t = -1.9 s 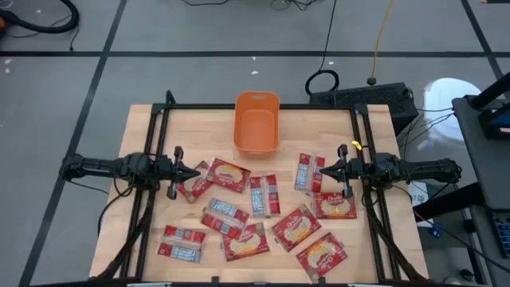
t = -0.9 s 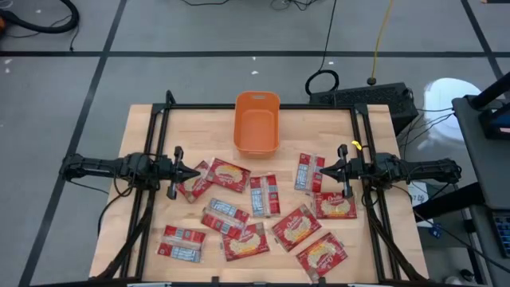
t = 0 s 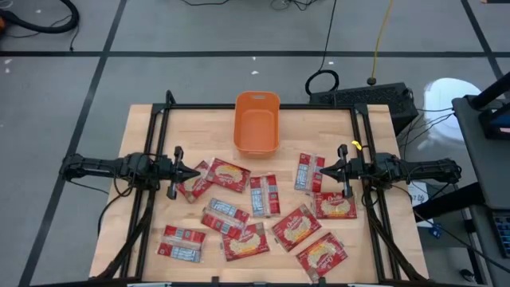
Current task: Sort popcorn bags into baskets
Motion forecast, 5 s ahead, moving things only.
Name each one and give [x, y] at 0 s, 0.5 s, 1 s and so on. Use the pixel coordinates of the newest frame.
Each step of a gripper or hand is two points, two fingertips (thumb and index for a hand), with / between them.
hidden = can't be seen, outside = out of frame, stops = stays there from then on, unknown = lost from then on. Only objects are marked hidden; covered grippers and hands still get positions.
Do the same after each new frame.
robot's left gripper: [201, 174]/[201, 175] [201, 174]/[201, 175] [201, 174]/[201, 175] [201, 174]/[201, 175] [201, 174]/[201, 174] [199, 171]/[199, 172] [193, 161]/[193, 161] [194, 154]/[194, 154] [203, 168]/[203, 169] [208, 170]/[208, 171] [211, 171]/[212, 178]
robot's right gripper: [319, 173]/[319, 173] [319, 173]/[319, 173] [319, 173]/[319, 173] [319, 173]/[319, 173] [319, 173]/[319, 173] [319, 173]/[319, 173] [319, 173]/[319, 173] [319, 173]/[319, 173] [325, 162]/[325, 162] [320, 151]/[320, 151] [299, 162]/[299, 162]

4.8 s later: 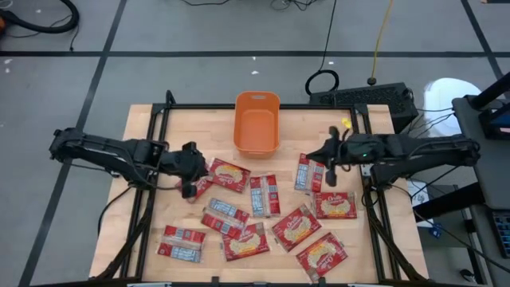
red popcorn bag: [228, 175] [228, 175] [228, 175] [230, 171] [233, 183] [243, 188] [250, 188] [253, 184] [255, 171] [259, 159] [262, 147]
robot's left gripper: [209, 172]/[209, 175] [212, 171]/[213, 182] [211, 174]/[212, 183] [213, 173]/[213, 174] [219, 174]/[218, 174] [231, 172]/[231, 173] [238, 171]/[237, 171] [243, 168]/[243, 169] [235, 143]/[240, 154] [241, 140]/[245, 151] [247, 142]/[250, 158]
robot's right gripper: [306, 157]/[306, 157] [297, 166]/[297, 166] [295, 167]/[295, 167] [289, 168]/[289, 168] [275, 172]/[275, 171] [260, 183]/[261, 175] [259, 190]/[258, 181] [259, 189]/[258, 186] [259, 172]/[259, 171] [266, 149]/[266, 148] [266, 147]/[267, 146]

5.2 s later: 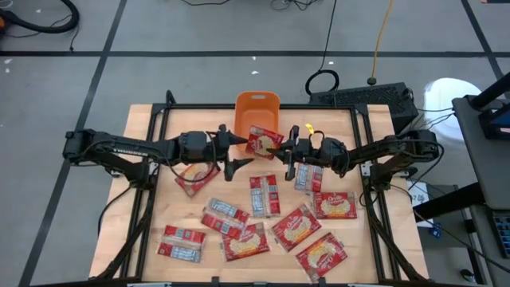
red popcorn bag: [264, 143] [263, 143] [263, 143] [262, 143] [256, 125] [256, 88] [259, 85] [260, 98] [260, 103] [259, 113] [258, 127]
hand on the left: outside outside outside outside outside outside outside [228, 280]/[233, 267] [228, 279]/[233, 265] [231, 276]/[236, 259] [238, 283]/[243, 266]
robot's left gripper: [251, 141]/[254, 159] [246, 136]/[250, 150] [257, 141]/[258, 157] [260, 146]/[261, 150] [250, 130]/[251, 133] [242, 78]/[243, 81] [251, 87]/[251, 89] [252, 99]/[252, 101] [250, 105]/[250, 107] [251, 104]/[251, 109] [257, 108]/[255, 115]
robot's right gripper: [266, 149]/[267, 148] [266, 149]/[267, 148] [267, 148]/[267, 147] [268, 147]/[268, 146] [274, 149]/[277, 140] [282, 166]/[283, 156] [283, 168]/[284, 158] [284, 170]/[285, 159] [285, 171]/[286, 161] stops

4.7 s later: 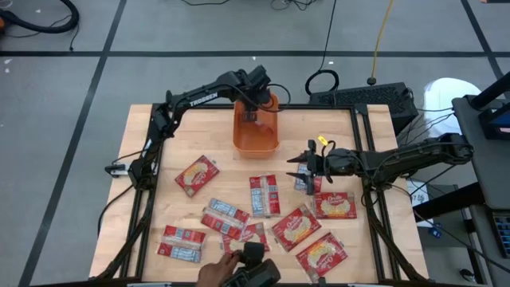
red popcorn bag: [259, 120] [258, 130] [259, 130] [257, 131] [253, 132] [252, 132] [253, 131] stops
hand on the left: [234, 274]/[239, 255] [241, 285]/[245, 272] [244, 285]/[247, 278] [246, 284]/[241, 274] [250, 282]/[242, 275] [250, 282]/[241, 277] [247, 284]/[235, 279] [245, 285]/[231, 281] outside outside outside
robot's left gripper: [255, 99]/[255, 105] [259, 120]/[256, 127] [261, 121]/[260, 129] [253, 130]/[250, 137] [253, 136]/[247, 140] [251, 137]/[250, 137] [253, 131]/[253, 131] [253, 130]/[253, 131] [254, 124]/[254, 124] [248, 121]/[248, 122] [229, 108]/[230, 109]
robot's right gripper: [286, 173]/[287, 162] [288, 174]/[288, 164] [288, 175]/[289, 165] [289, 172]/[290, 162] [289, 172]/[290, 162] [289, 172]/[290, 162] [289, 166]/[291, 156] [289, 166]/[292, 157] [292, 164]/[295, 154] [288, 131]/[293, 123] [264, 112]/[267, 103]

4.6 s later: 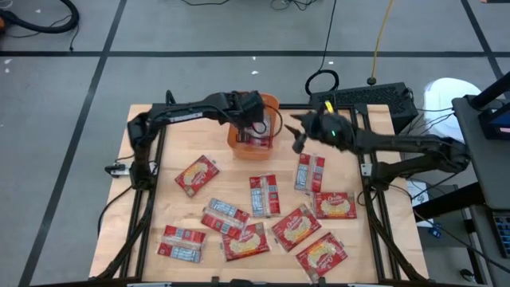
red popcorn bag: [255, 130] [257, 130] [259, 131] [263, 130] [265, 128] [265, 128] [265, 128] [265, 128] [262, 124] [258, 120] [258, 116]
orange plastic basket: [253, 124] [253, 124] [253, 124] [258, 123] [261, 122] [261, 121] [261, 121] [261, 121] [261, 115] [261, 109] [260, 105]
robot's left gripper: [248, 119]/[248, 119] [227, 110]/[228, 111] [232, 121]/[232, 121] [239, 130]/[240, 132] [236, 123]/[239, 128] [242, 127]/[244, 133] [246, 135]/[246, 144] [252, 139]/[251, 148] [248, 139]/[248, 139] [246, 135]/[246, 135] [245, 132]/[245, 132]
robot's right gripper: [284, 124]/[289, 116] [260, 115]/[261, 106] [265, 123]/[264, 113] [267, 127]/[266, 118] [267, 128]/[266, 118] [267, 128]/[267, 120] [267, 127]/[267, 122] [267, 128]/[266, 122] [263, 119]/[263, 111] [257, 111]/[257, 99] [260, 105]/[264, 94]

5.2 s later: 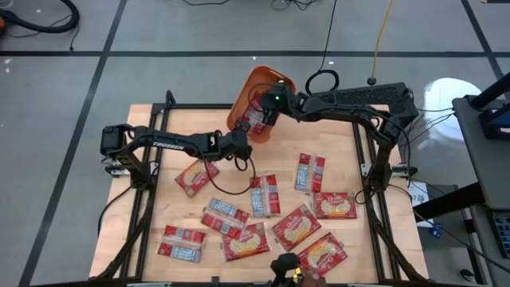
red popcorn bag: [258, 114] [260, 116] [257, 113] [256, 112] [255, 111] [254, 106] [252, 101] [251, 99] [251, 99] [256, 99] [263, 92]
orange plastic basket: [260, 104] [263, 104] [259, 101] [255, 98] [252, 96] [256, 94] [260, 92] [260, 90] [254, 87] [250, 89] [248, 97]
hand on the right: [297, 282]/[300, 269] [293, 285]/[298, 273] outside outside outside outside [297, 280]/[293, 265] [296, 281]/[292, 267] outside [285, 285]/[280, 278] outside
robot's left gripper: [245, 132]/[245, 132] [250, 130]/[250, 130] [250, 129]/[250, 130] [246, 127]/[246, 128] [248, 129]/[248, 129] [245, 121]/[245, 121] [247, 117]/[247, 117] [247, 119]/[247, 119] [246, 118]/[246, 118] [248, 122]/[248, 122] [248, 129]/[248, 130]
robot's right gripper: [262, 103]/[267, 92] [261, 109]/[264, 99] [261, 104]/[261, 104] [259, 102]/[259, 102] [261, 98]/[261, 98] [259, 94]/[261, 86] [260, 88]/[263, 78] [257, 88]/[258, 86] [255, 90]/[255, 90] [257, 90]/[257, 90] [263, 82]/[263, 82]

